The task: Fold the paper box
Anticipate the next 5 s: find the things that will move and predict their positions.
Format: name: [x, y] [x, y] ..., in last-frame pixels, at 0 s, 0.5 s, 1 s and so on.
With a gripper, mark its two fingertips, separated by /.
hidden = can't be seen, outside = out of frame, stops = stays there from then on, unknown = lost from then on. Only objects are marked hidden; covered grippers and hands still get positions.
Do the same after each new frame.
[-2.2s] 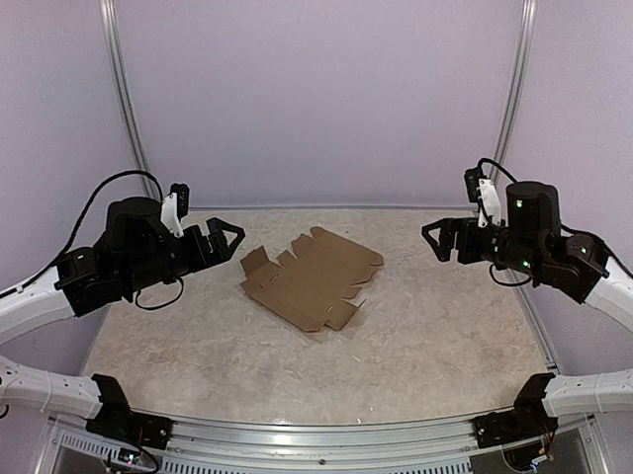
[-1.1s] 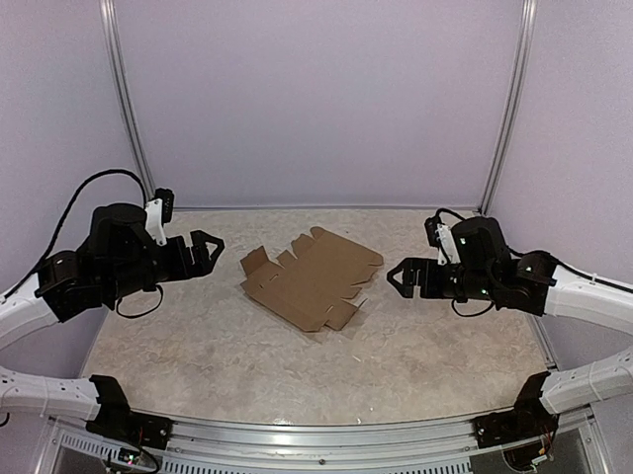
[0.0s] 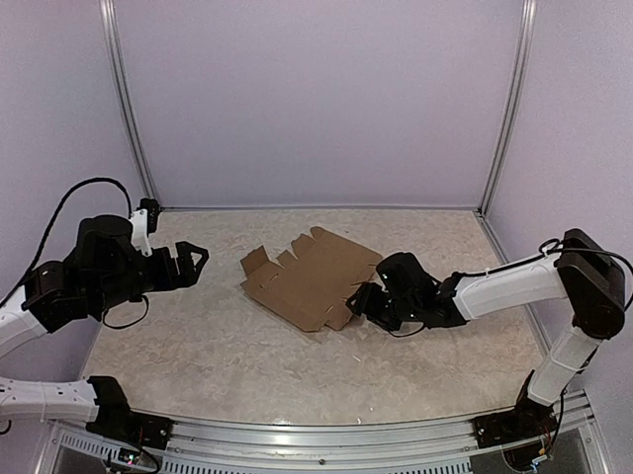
brown cardboard box blank: [313, 277] [305, 279] [293, 282] [288, 291] [295, 307] [320, 328] [334, 326] [329, 317] stops
robot's left gripper: [170, 260]/[207, 254] [168, 261]/[205, 256] [164, 260]/[201, 255] [161, 259]/[199, 254] [167, 257]/[203, 254] [183, 263]/[219, 263] [190, 267]/[226, 267] [192, 268]/[227, 269] [198, 272]/[235, 275] [205, 262]/[241, 269] [211, 258]/[246, 265]
robot's right gripper: [347, 303]/[366, 314] [349, 304]/[359, 310] [353, 308]/[353, 308] [354, 304]/[354, 304] [368, 297]/[368, 297] [378, 299]/[378, 299] [375, 274]/[375, 274] [363, 262]/[366, 244] [383, 252]/[399, 226] [403, 307]/[437, 293] [394, 340]/[417, 343]

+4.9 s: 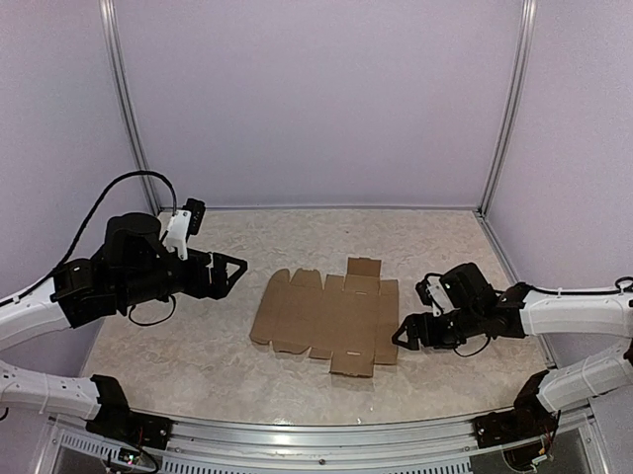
brown cardboard box blank: [329, 317] [329, 317] [329, 317] [329, 317] [322, 310] [314, 305] [313, 325] [318, 342] [320, 347] [320, 340] [318, 333]
robot's left gripper: [211, 258]/[246, 265] [211, 257]/[245, 264] [211, 256]/[245, 263] [214, 259]/[248, 267] [214, 256]/[249, 264] [203, 254]/[239, 261] [197, 256]/[233, 263] [206, 262]/[241, 268] [234, 268]/[249, 269] [260, 258]/[261, 258] [266, 267]/[267, 267]
robot's right gripper: [394, 338]/[421, 339] [390, 337]/[404, 345] [386, 336]/[395, 345] [385, 339]/[388, 343] [382, 328]/[382, 328] [373, 298]/[373, 298] [374, 300]/[374, 300] [359, 293]/[359, 293] [354, 296]/[354, 296] [353, 291]/[353, 291] [357, 291]/[357, 291]

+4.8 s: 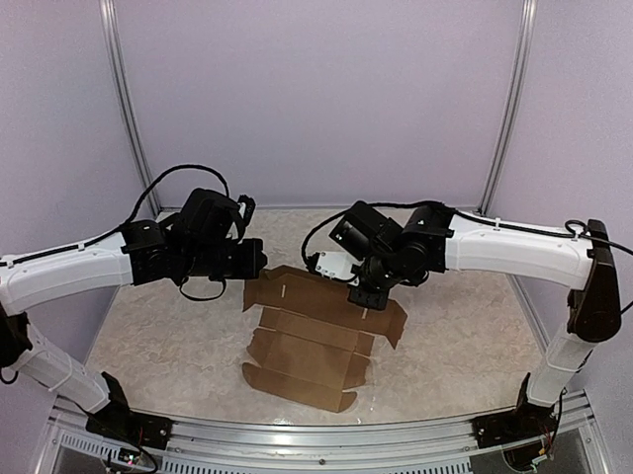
brown cardboard box blank: [318, 334] [316, 332] [312, 331] [308, 337] [307, 345] [305, 352] [302, 359] [303, 363] stops
robot's left gripper: [265, 261]/[265, 261] [272, 271]/[273, 271] [291, 278]/[291, 278] [291, 273]/[291, 273] [279, 283]/[279, 283] [264, 295]/[265, 295] [261, 313]/[261, 313] [252, 323]/[253, 323] [256, 339]/[256, 339] [267, 342]/[267, 342] [278, 353]/[279, 353]
robot's right gripper: [355, 288]/[355, 288] [358, 293]/[358, 293] [354, 292]/[354, 291] [348, 301]/[348, 301] [351, 297]/[351, 297] [354, 313]/[354, 313] [353, 321]/[353, 321] [353, 324]/[353, 324] stops

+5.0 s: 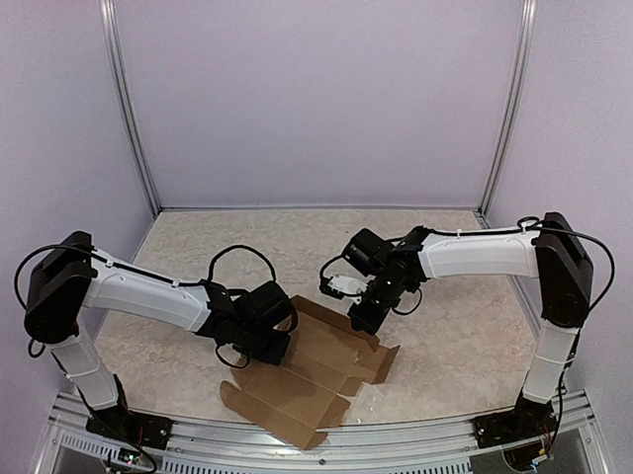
brown cardboard box blank: [307, 366] [308, 361] [312, 356] [319, 347] [323, 333] [327, 333] [328, 337] [329, 342] [331, 346] stops
robot's left gripper: [278, 353]/[278, 353] [283, 349]/[283, 350] [281, 318]/[282, 318] [224, 262]/[230, 262] [205, 285]/[220, 284] [228, 296]/[241, 296] [242, 305]/[254, 305] [255, 307]/[266, 308] [264, 311]/[274, 314] [270, 314]/[279, 317] [275, 317]/[285, 321]
robot's right gripper: [355, 327]/[355, 327] [359, 326]/[359, 326] [358, 315]/[358, 315] [356, 299]/[356, 299] [358, 290]/[358, 290] [356, 294]/[356, 294] [356, 299]/[356, 299] [355, 303]/[355, 302] [355, 304]/[355, 304] [355, 307]/[355, 307] [354, 309]/[354, 309]

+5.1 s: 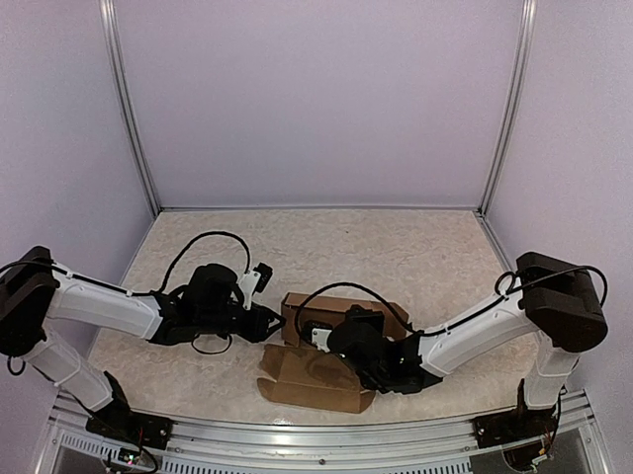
brown cardboard box blank: [331, 351] [331, 351] [328, 347] [325, 349] [322, 351] [318, 349] [318, 349] [319, 349] [321, 351] [323, 353] [336, 355]
robot's left gripper: [274, 317]/[284, 321] [274, 319]/[285, 324] [272, 315]/[284, 321] [272, 322]/[283, 328] [272, 324]/[283, 329] [272, 323]/[280, 327] [271, 317]/[283, 324] [282, 315]/[289, 319] [287, 313]/[288, 313] [294, 310]/[294, 311] [312, 307]/[313, 307]
robot's right gripper: [354, 309]/[354, 309] [354, 309]/[354, 309] [352, 305]/[352, 305] [350, 309]/[350, 309] [349, 317]/[349, 317] [344, 318]/[344, 318] [343, 320]/[343, 320] [348, 323]/[348, 323] [346, 324]/[346, 324] [320, 340]/[338, 309] [337, 329]/[360, 298]

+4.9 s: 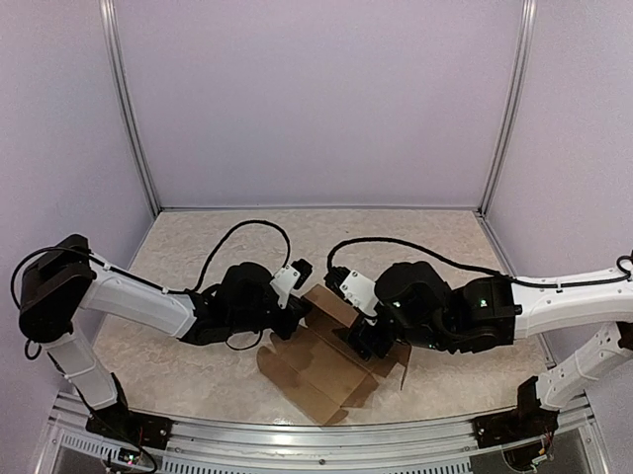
brown cardboard box blank: [335, 355] [344, 362] [350, 362] [352, 362] stops
robot's left gripper: [309, 307]/[310, 308] [330, 316]/[330, 316] [337, 319]/[337, 319] [339, 318]/[340, 319] [336, 316]/[341, 322] [335, 316]/[342, 323] [338, 316]/[346, 323] [346, 319]/[347, 319] [346, 319]/[346, 319] [345, 317]/[345, 318] [348, 310]/[353, 314]
robot's right gripper: [335, 331]/[359, 298] [364, 299]/[364, 299] [351, 293]/[351, 293] [341, 302]/[341, 302] [338, 305]/[338, 305] [338, 306]/[338, 306] [337, 307]/[337, 307] [336, 307]/[336, 307] [343, 306]/[343, 306] [348, 306]/[348, 306] [353, 307]/[353, 307]

